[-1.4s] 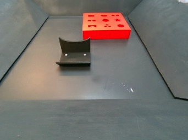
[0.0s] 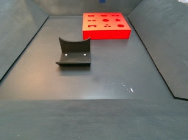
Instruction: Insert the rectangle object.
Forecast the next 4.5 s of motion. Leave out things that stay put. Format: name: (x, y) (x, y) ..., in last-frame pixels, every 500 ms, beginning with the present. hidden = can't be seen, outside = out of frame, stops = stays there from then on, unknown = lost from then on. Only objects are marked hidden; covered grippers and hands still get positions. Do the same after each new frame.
blue rectangular peg: (102, 1) (96, 1) (92, 2) (90, 5) (90, 6) (91, 7) (91, 7) (91, 8) stops

